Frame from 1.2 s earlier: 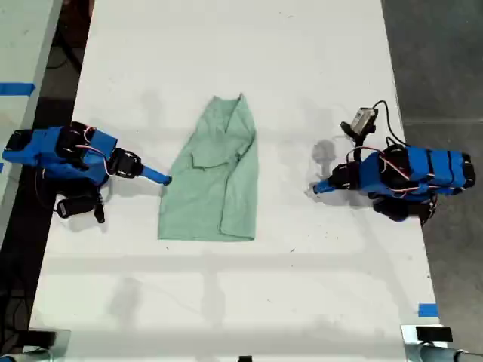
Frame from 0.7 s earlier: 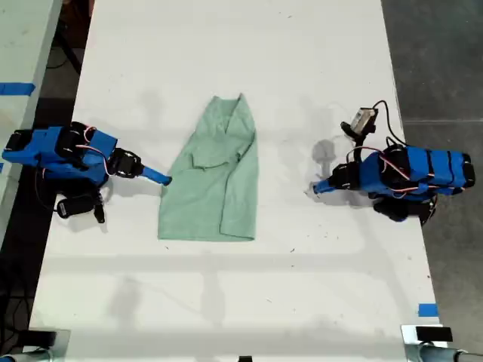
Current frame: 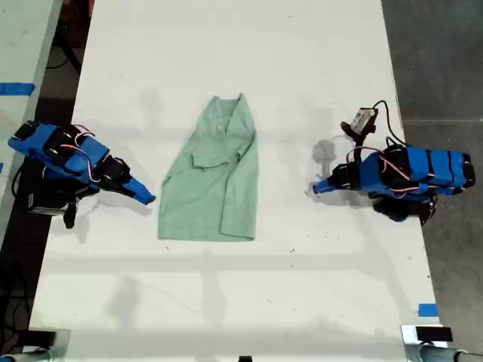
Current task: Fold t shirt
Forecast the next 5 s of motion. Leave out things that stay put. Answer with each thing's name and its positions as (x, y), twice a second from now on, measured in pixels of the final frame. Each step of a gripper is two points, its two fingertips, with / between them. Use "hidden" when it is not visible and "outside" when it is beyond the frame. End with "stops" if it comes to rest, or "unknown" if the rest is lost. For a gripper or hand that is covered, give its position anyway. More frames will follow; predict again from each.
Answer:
green t-shirt: (214, 179) (214, 179) (214, 179) (214, 179) (212, 180) (211, 179) (216, 174) (218, 172) stops
robot's left gripper: (149, 202)/(150, 201) (161, 180)/(161, 180) (152, 186)/(165, 185) (150, 208)/(162, 206) (164, 214)/(167, 213) (164, 201)/(164, 201) (208, 194)/(208, 194) (227, 197)/(242, 202) (170, 142)/(170, 142) (167, 170)/(168, 170) (167, 170)/(167, 170)

